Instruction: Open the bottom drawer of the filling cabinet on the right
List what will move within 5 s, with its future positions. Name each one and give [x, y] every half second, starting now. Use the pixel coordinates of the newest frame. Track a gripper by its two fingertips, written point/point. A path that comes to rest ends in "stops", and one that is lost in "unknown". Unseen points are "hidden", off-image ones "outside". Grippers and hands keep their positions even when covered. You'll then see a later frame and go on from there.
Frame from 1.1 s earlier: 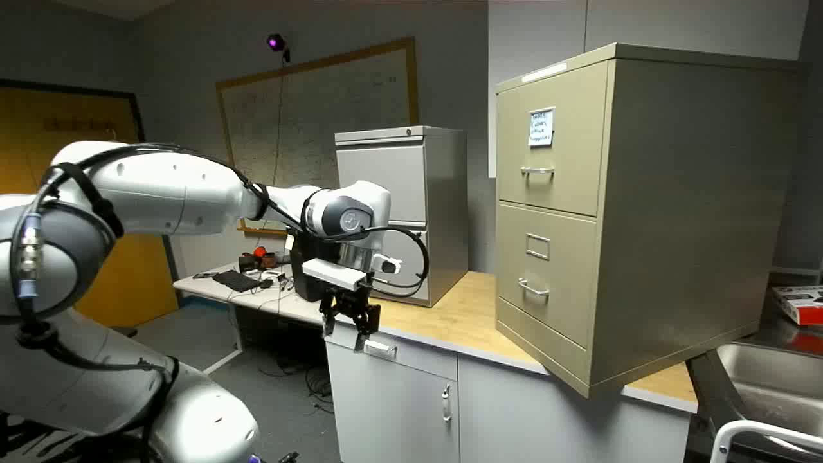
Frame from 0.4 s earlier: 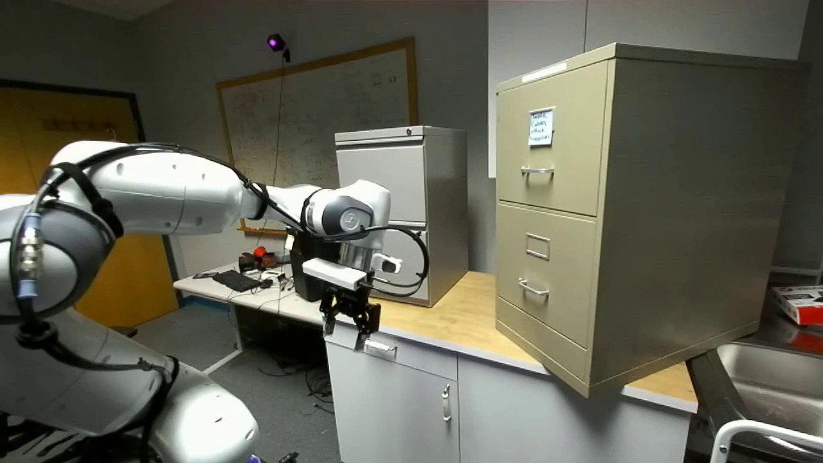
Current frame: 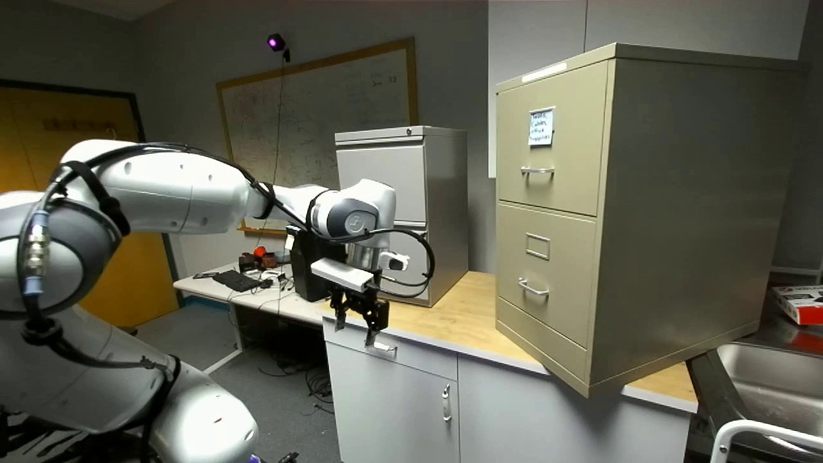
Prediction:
gripper: [370, 344]/[341, 329] [410, 309]/[388, 289] [452, 287]/[437, 261] [493, 290]/[484, 260] [525, 298]/[524, 267] [534, 309]/[537, 279] [535, 325]/[538, 296] [538, 307]/[536, 294] stops

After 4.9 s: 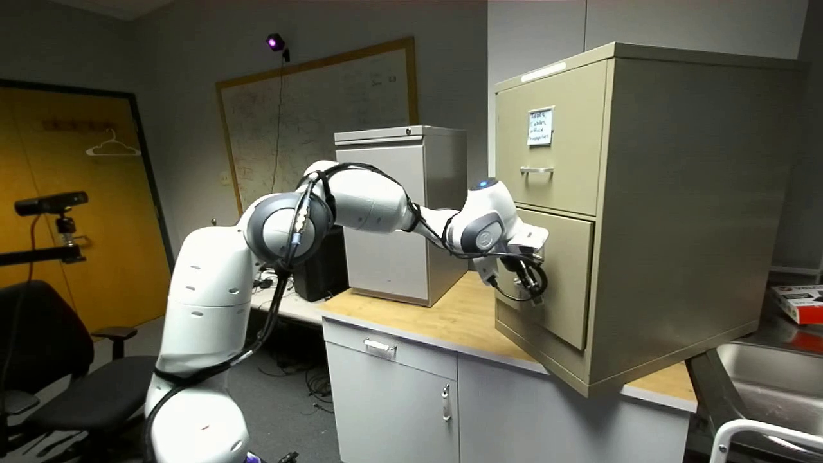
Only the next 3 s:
beige filing cabinet drawer: [541, 270] [535, 277] [525, 284] [514, 291] [506, 294] [498, 297] [491, 299]
gripper: [538, 302]/[534, 295] [522, 310]/[516, 302] [489, 320]/[484, 312] [463, 328]/[459, 320] [442, 334]/[438, 325] [438, 347]/[428, 324] [425, 337]/[410, 309]

